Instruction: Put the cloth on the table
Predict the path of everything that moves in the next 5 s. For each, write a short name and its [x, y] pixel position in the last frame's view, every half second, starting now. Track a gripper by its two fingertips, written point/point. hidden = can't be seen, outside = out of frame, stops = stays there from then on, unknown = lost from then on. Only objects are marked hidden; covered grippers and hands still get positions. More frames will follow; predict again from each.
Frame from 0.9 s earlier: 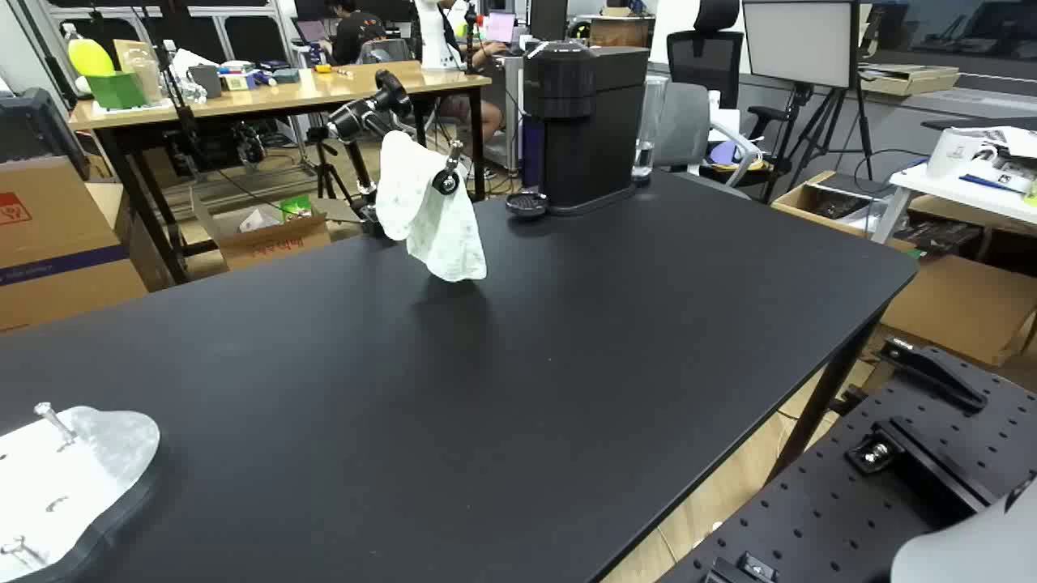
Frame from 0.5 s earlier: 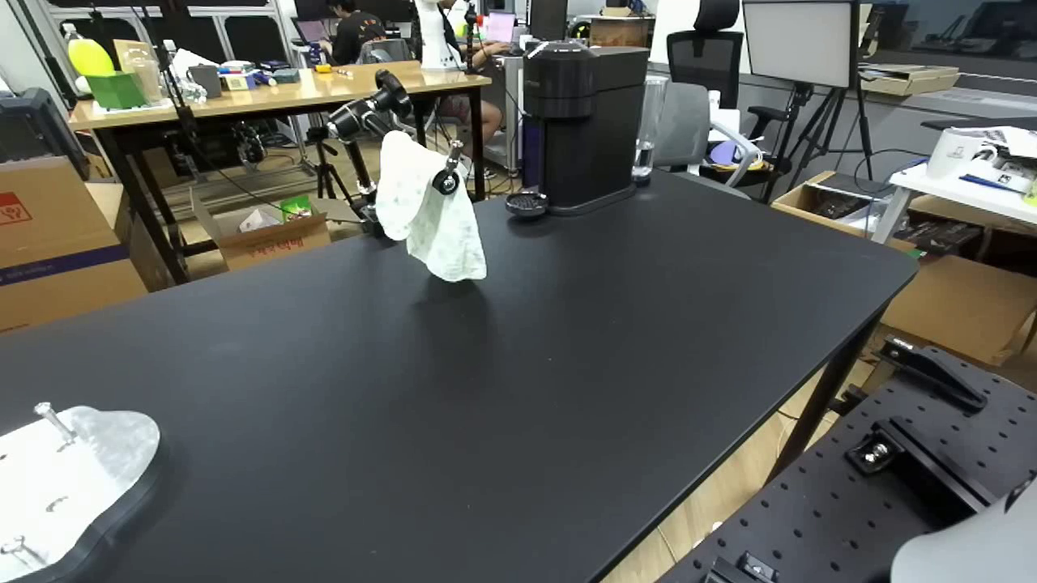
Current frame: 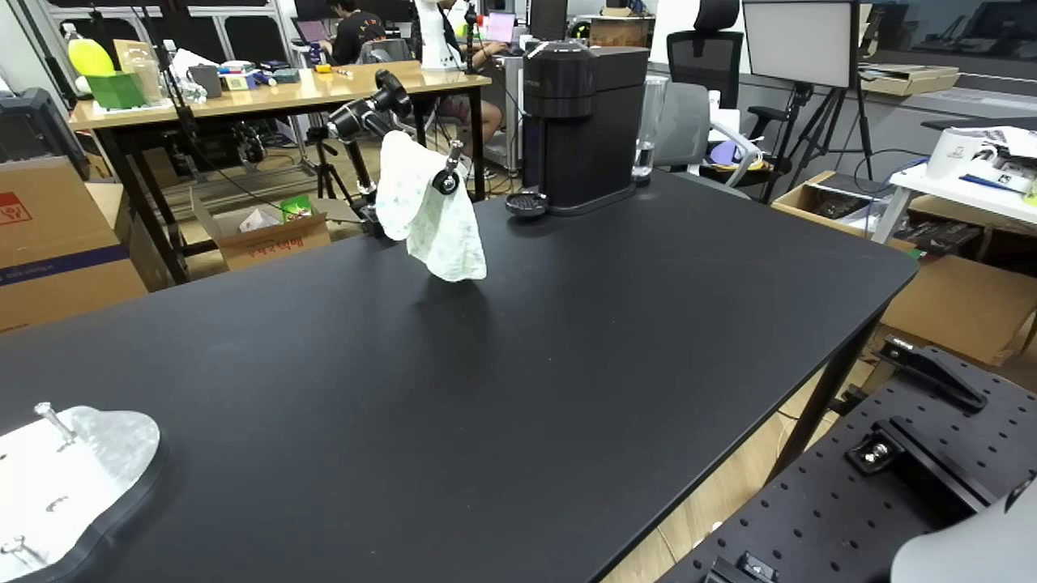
black robot gripper: outside outside [376, 15]/[439, 18] [380, 49]/[442, 49] [383, 84]/[445, 80] [386, 97]/[446, 90] [400, 148]/[455, 137] [412, 170]/[442, 161] [411, 170]/[424, 164] [408, 167]/[421, 162] [405, 157]/[418, 152]

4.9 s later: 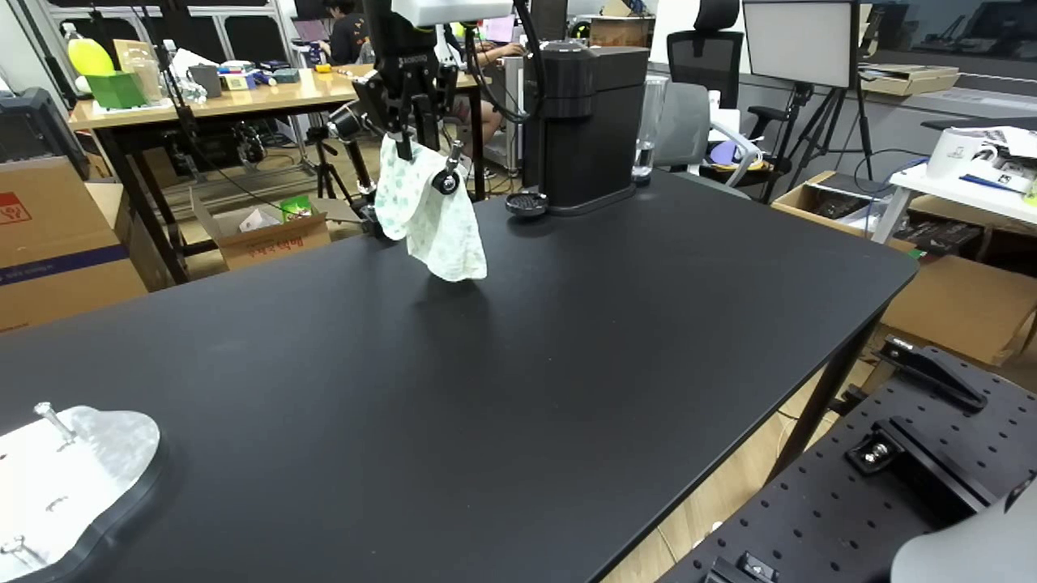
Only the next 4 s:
white patterned cloth: [429, 207] [427, 194] [425, 181] [429, 166] [469, 158] [513, 180] [531, 219] [531, 264] [531, 277]
black robot gripper: [405, 159]/[418, 154] [405, 142]/[416, 138] [405, 126]/[415, 123] [412, 107]/[420, 104] [463, 95]/[471, 92] [514, 120]/[522, 117] [530, 153]/[544, 151] [518, 165]/[560, 161] [503, 149]/[566, 148]

